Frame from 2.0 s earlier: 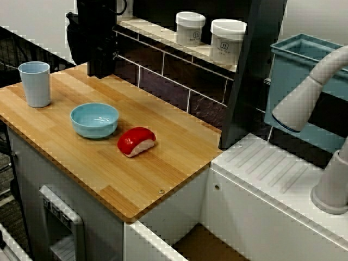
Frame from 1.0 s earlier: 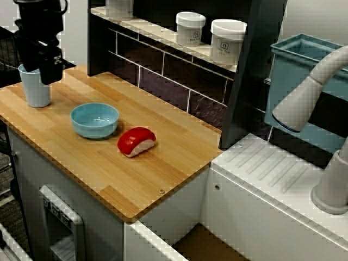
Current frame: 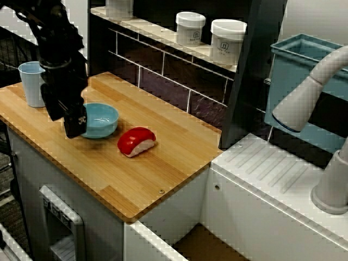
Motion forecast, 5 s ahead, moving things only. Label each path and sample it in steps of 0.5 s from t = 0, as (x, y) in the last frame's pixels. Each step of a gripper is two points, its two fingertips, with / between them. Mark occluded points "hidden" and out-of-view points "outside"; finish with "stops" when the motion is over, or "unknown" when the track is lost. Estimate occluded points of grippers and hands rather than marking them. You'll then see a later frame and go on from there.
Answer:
light blue bowl: (95, 120) (99, 120) (110, 117) (123, 111) (129, 108) (129, 108) (129, 108) (129, 108) (132, 110) (139, 115) (146, 120)
black robot gripper: (58, 117)/(76, 135) (63, 127)/(81, 145) (77, 125)/(97, 142) (92, 117)/(112, 132) (96, 104)/(115, 118) (94, 92)/(114, 105) (112, 95)/(133, 108) (127, 100)/(147, 114) (139, 106)/(159, 121) (147, 114)/(168, 130) (155, 122)/(177, 139)

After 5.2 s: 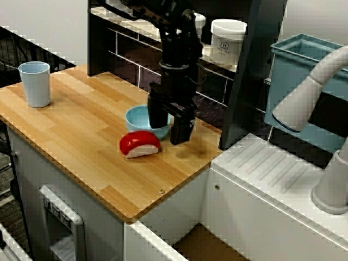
light blue bowl: (148, 122) (160, 137) (164, 142) stops
red and white toy sushi: (140, 144) (140, 154) (138, 158) stops
black robot gripper: (158, 126)/(180, 142) (166, 140)/(185, 161) (164, 144)/(184, 164) (154, 130)/(173, 148) (132, 117)/(145, 134) (108, 104)/(115, 120) (79, 84)/(91, 98) (51, 67)/(68, 80) (28, 58)/(47, 71) (24, 66)/(44, 77) (29, 68)/(49, 80)

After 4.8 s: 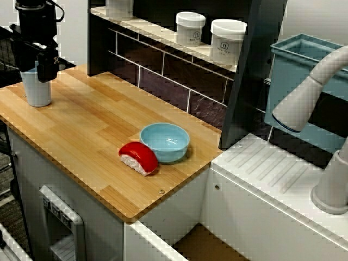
pale blue cup: (36, 84) (36, 84) (36, 84) (36, 84) (37, 84) (39, 84) (46, 82) (51, 78) (69, 74) (90, 73) (110, 81)
black robot gripper: (27, 69)/(47, 80) (31, 68)/(52, 79) (35, 67)/(56, 79) (38, 67)/(59, 79) (41, 72)/(61, 85) (43, 78)/(60, 91) (52, 80)/(57, 84) (54, 74)/(59, 77) (72, 70)/(77, 73) (93, 69)/(98, 72) (113, 77)/(118, 81)

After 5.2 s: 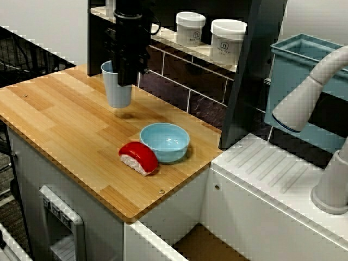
pale blue cup: (117, 84) (123, 92) (123, 97) (120, 98) stops
black robot gripper: (121, 81)/(126, 85) (127, 89)/(132, 93) (123, 91)/(133, 98) (112, 88)/(130, 100) (103, 71)/(123, 83) (99, 62)/(120, 72) (95, 74)/(120, 86) (102, 89)/(130, 102) (110, 102)/(140, 115) (117, 115)/(146, 128) (121, 127)/(150, 139)

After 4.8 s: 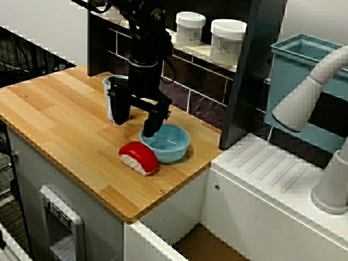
light blue bowl: (164, 142) (164, 142) (164, 142) (149, 136) (134, 118) (103, 91) (66, 60) (65, 70) (67, 84) (67, 96) (67, 101)
black robot gripper: (121, 123)/(150, 135) (122, 133)/(151, 144) (129, 138)/(152, 146) (124, 133)/(133, 137) (110, 114)/(119, 117) (80, 88)/(89, 91) (43, 58)/(52, 60) (42, 67)/(50, 69) (45, 80)/(53, 83) (43, 91)/(54, 95) (38, 91)/(61, 99)

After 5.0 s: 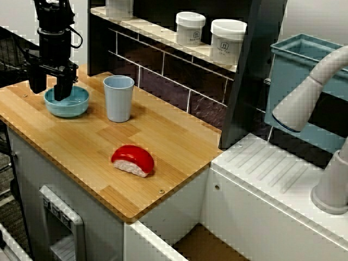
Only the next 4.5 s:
black robot gripper: (38, 91)/(61, 99) (43, 85)/(67, 94) (63, 75)/(85, 86) (82, 80)/(98, 95) (100, 83)/(108, 99) (114, 92)/(114, 109) (119, 109)/(113, 128) (122, 125)/(113, 146) (128, 135)/(119, 157) (130, 145)/(122, 166)

